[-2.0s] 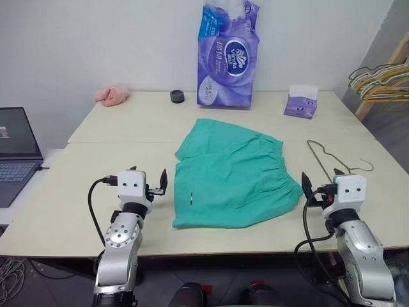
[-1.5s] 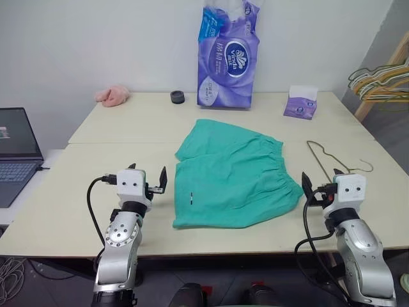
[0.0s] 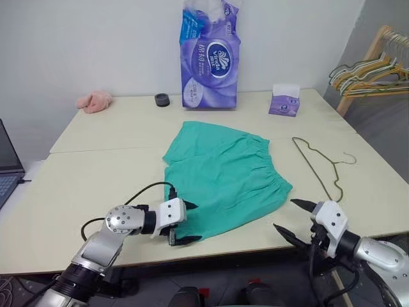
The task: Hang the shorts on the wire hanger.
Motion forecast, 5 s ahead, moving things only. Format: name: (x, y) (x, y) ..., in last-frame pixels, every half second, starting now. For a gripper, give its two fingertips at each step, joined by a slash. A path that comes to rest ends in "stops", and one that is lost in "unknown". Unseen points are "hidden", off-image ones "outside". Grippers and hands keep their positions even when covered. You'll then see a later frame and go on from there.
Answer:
green shorts: (221, 180) (219, 180) (221, 178) (220, 172) (218, 169) (214, 187) (211, 214) (214, 215) (217, 214) (216, 215) (213, 217)
left gripper: (198, 207)/(203, 237) (191, 208)/(196, 238) (189, 208)/(193, 237) (187, 205)/(190, 214) (184, 203)/(186, 205) (178, 241)/(180, 243) (174, 287)/(174, 293) (186, 248)/(188, 265) (208, 181)/(219, 204) (223, 167)/(235, 193) (232, 166)/(241, 195)
right gripper: (273, 224)/(290, 200) (273, 233)/(288, 208) (268, 232)/(283, 205) (273, 216)/(281, 189) (274, 200)/(275, 183) (276, 207)/(275, 205) (284, 235)/(283, 233) (289, 220)/(293, 215) (300, 173)/(315, 163) (315, 172)/(332, 164) (322, 183)/(332, 177)

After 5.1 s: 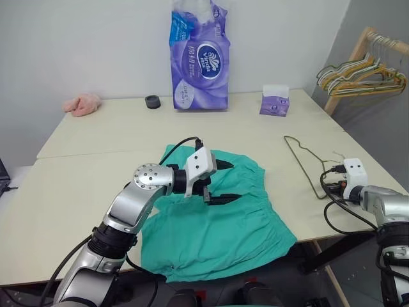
olive green wire hanger: (314, 164) (300, 159) (249, 155) (217, 166) (213, 175) (211, 175) (212, 175) (217, 177) (226, 185) (230, 190) (235, 188)
left gripper: (234, 166)/(242, 196) (218, 157)/(228, 182) (180, 137)/(193, 153) (187, 173)/(193, 192) (189, 188)/(192, 207) (189, 200)/(191, 210) (192, 203)/(194, 208) (191, 197)/(193, 201) (194, 195)/(195, 199) (197, 194)/(198, 198) (196, 182)/(198, 190)
right gripper: (323, 185)/(332, 179) (316, 183)/(319, 180) (287, 165)/(287, 160) (259, 159)/(258, 156) (256, 164)/(255, 161) (253, 163)/(252, 160) (254, 178)/(252, 165) (261, 195)/(262, 171) (266, 205)/(271, 181) (267, 206)/(270, 195) (272, 207)/(273, 203)

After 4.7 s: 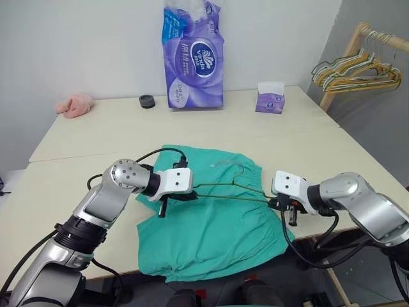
green shorts: (210, 216) (210, 216) (209, 216) (206, 217) (204, 218) (204, 218) (204, 218) (204, 218) (202, 219) (200, 220) (198, 220)
olive green wire hanger: (230, 190) (238, 187) (266, 182) (301, 187) (296, 199) (284, 191) (273, 182) (258, 176) (246, 176) (236, 181) (226, 185)
left gripper: (197, 194)/(198, 198) (195, 174)/(198, 185) (192, 165)/(197, 178) (193, 169)/(197, 183) (197, 169)/(201, 184) (196, 164)/(201, 179) (195, 160)/(201, 174) (193, 140)/(203, 159) (193, 141)/(203, 159) (195, 163)/(201, 174) (197, 184)/(199, 188)
right gripper: (267, 205)/(268, 201) (275, 208)/(276, 204) (294, 216)/(296, 213) (314, 235)/(317, 232) (309, 248)/(311, 245) (301, 237)/(303, 234) (293, 226)/(295, 223) (282, 213)/(283, 211) (274, 207)/(276, 204) (270, 205)/(271, 202) (265, 203)/(267, 199)

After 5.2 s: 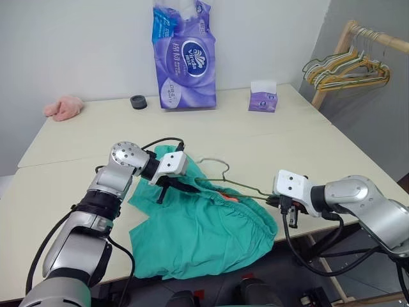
green shorts: (198, 220) (200, 220) (199, 219) (197, 218) (196, 216) (211, 219) (213, 221) (214, 219) (224, 213) (231, 209) (232, 209)
olive green wire hanger: (224, 186) (229, 187) (226, 177) (223, 168) (224, 166) (221, 169) (218, 179) (215, 188) (226, 186) (234, 184) (236, 184)
left gripper: (198, 189)/(199, 192) (204, 191)/(205, 193) (202, 184)/(203, 186) (200, 176)/(201, 178) (201, 174)/(202, 176) (198, 181)/(199, 184) (193, 187)/(194, 189) (189, 193)/(190, 194) (199, 185)/(200, 188) (208, 181)/(209, 183) (209, 181)/(210, 184)
right gripper: (265, 202)/(267, 198) (275, 212)/(277, 189) (274, 226)/(284, 204) (256, 239)/(270, 223) (252, 224)/(255, 222) (279, 212)/(282, 209) (279, 207)/(281, 205) (277, 205)/(279, 202) (269, 192)/(270, 189) (264, 187)/(267, 182) (273, 194)/(283, 176)

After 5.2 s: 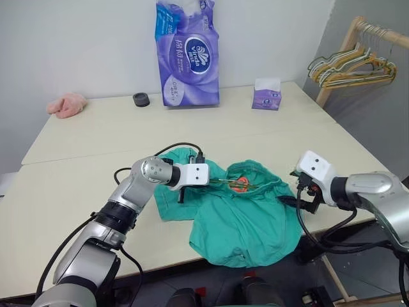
green shorts: (233, 209) (233, 210) (234, 211) (236, 212) (237, 214) (239, 216) (240, 216) (242, 217) (246, 213) (265, 200) (332, 185)
olive green wire hanger: (236, 184) (237, 185) (238, 186) (239, 186) (242, 185) (244, 184) (247, 185) (251, 186) (265, 178) (304, 161) (359, 155)
left gripper: (210, 182)/(210, 184) (210, 182)/(211, 186) (211, 183)/(212, 189) (207, 177)/(211, 190) (196, 173)/(203, 191) (187, 172)/(196, 189) (190, 169)/(196, 186) (194, 167)/(197, 182) (202, 159)/(205, 177) (225, 148)/(232, 168) (277, 144)/(282, 170)
right gripper: (276, 197)/(289, 173) (274, 197)/(282, 182) (270, 195)/(272, 188) (268, 196)/(269, 192) (270, 201)/(271, 198) (272, 204)/(274, 201) (273, 206)/(275, 203) (275, 208)/(277, 205) (281, 206)/(284, 203) (306, 199)/(309, 197) (353, 193)/(356, 190)

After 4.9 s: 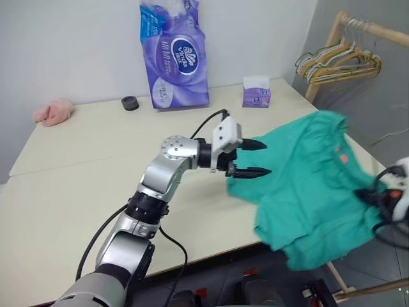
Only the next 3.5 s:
green shorts: (313, 191) (391, 171) (396, 176) (398, 181) (400, 184) (399, 182) (398, 183) (403, 229)
left gripper: (267, 146)/(272, 171) (313, 134)/(318, 164) (344, 123)/(349, 156) (373, 106)/(379, 142) (386, 101)/(392, 138) (365, 105)/(372, 140) (256, 125)/(270, 144) (157, 150)/(183, 153)
right gripper: (353, 193)/(356, 190) outside outside outside outside outside (340, 127)/(367, 114) (262, 157)/(288, 145)

